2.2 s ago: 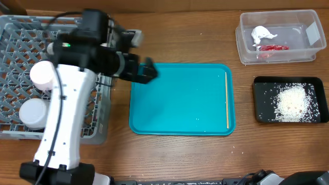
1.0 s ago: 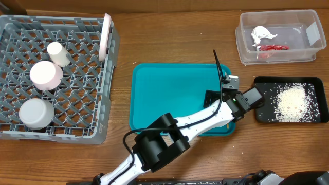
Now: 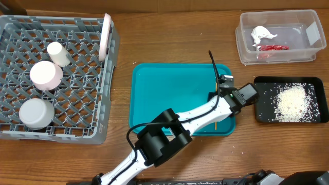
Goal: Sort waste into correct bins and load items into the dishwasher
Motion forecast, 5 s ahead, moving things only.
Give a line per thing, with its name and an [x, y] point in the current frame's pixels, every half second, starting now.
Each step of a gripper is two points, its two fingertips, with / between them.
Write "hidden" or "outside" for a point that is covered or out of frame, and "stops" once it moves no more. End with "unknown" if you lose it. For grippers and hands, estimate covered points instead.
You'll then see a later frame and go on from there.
wooden chopstick: [216, 102] [203, 101] [90, 82] [87, 81] hidden hidden hidden hidden hidden hidden hidden
robot's left gripper: [215, 98]/[215, 98] [179, 72]/[180, 72] [101, 73]/[101, 73] [88, 74]/[88, 74] [85, 80]/[103, 82] [79, 77]/[107, 79] [75, 85]/[110, 89] [90, 155]/[124, 164] [89, 162]/[123, 170] [96, 120]/[126, 129] [100, 108]/[127, 114]

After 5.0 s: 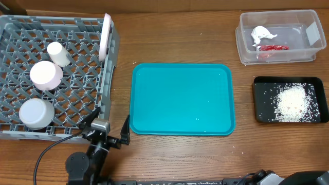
robot's left gripper: [100, 108]/[128, 115] [91, 109]/[118, 109] [88, 110]/[115, 108] stops
robot's right gripper: outside outside outside outside outside outside [278, 69]/[289, 85] [262, 102]/[278, 119] [241, 111]/[258, 113] [228, 110]/[245, 105] [227, 109]/[249, 104]

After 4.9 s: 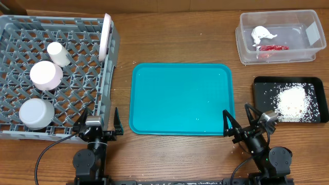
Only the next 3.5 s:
robot's right gripper: [225, 110]/[245, 104] [236, 105]/[263, 103] stops

